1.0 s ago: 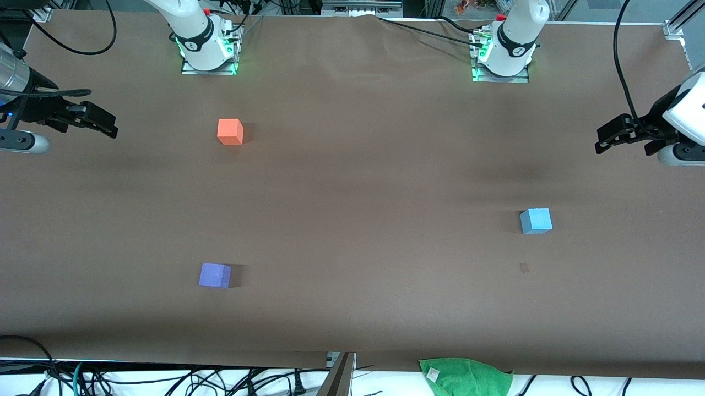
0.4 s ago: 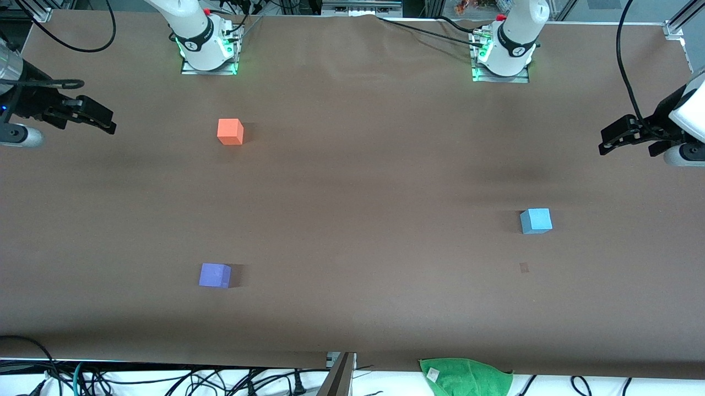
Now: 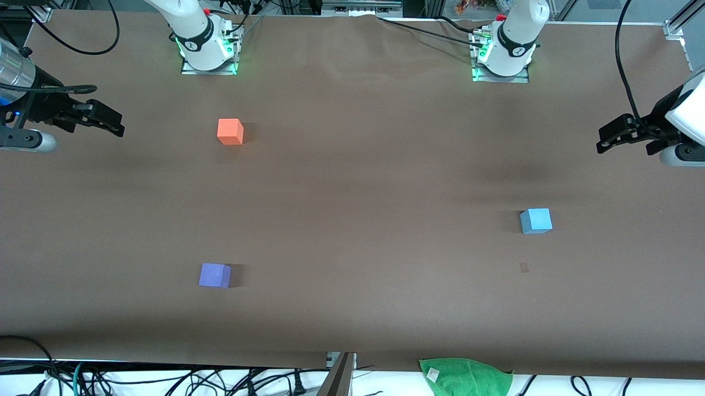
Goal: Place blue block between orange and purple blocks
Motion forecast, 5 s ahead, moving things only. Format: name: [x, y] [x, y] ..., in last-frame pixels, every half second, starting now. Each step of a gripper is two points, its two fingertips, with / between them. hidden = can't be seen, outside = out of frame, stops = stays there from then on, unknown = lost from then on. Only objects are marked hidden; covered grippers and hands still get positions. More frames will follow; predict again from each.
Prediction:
light blue block: [536, 221] [536, 221] [536, 221] [536, 221] [536, 221] [536, 221] [533, 223] [473, 205] hidden hidden [355, 194]
robot's left gripper: [599, 149]/[645, 150] [593, 151]/[638, 153] [568, 187]/[605, 187] [547, 222]/[582, 223] [526, 224]/[557, 226] [522, 222]/[552, 225] [521, 225]/[540, 227] [452, 202]/[471, 205] [355, 193]/[373, 194] [341, 200]/[368, 200] [368, 189]/[404, 187]
robot's right gripper: [76, 128]/[120, 132] [70, 143]/[115, 147] [66, 146]/[111, 150] [65, 147]/[109, 151] [65, 147]/[109, 151] [64, 148]/[109, 152] [64, 148]/[108, 152] [62, 148]/[107, 152] [65, 152]/[109, 156] [79, 167]/[121, 171] [118, 176]/[158, 176]

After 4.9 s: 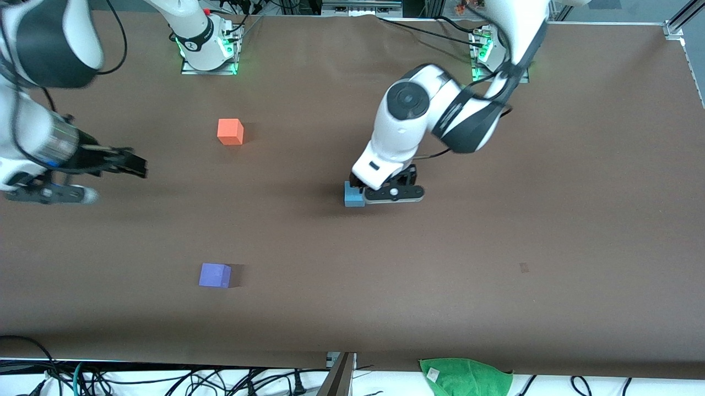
light blue block: [355, 194] [355, 194] [355, 194] [351, 195] [345, 197] [338, 199] [241, 208] [225, 199] stops
robot's left gripper: [360, 189]/[394, 188] [424, 191]/[463, 189] [517, 175]/[560, 180] [584, 151]/[628, 155] [585, 150]/[630, 155] [575, 161]/[617, 165] [578, 167]/[621, 171] stops
robot's right gripper: [99, 171]/[140, 173] [208, 193]/[242, 194] [314, 193]/[343, 198] [334, 182]/[363, 187] [338, 187]/[365, 190] [328, 199]/[345, 201] [232, 204]/[251, 204] [212, 190]/[229, 191] [214, 193]/[231, 193] [208, 197]/[236, 198] [148, 173]/[184, 174]

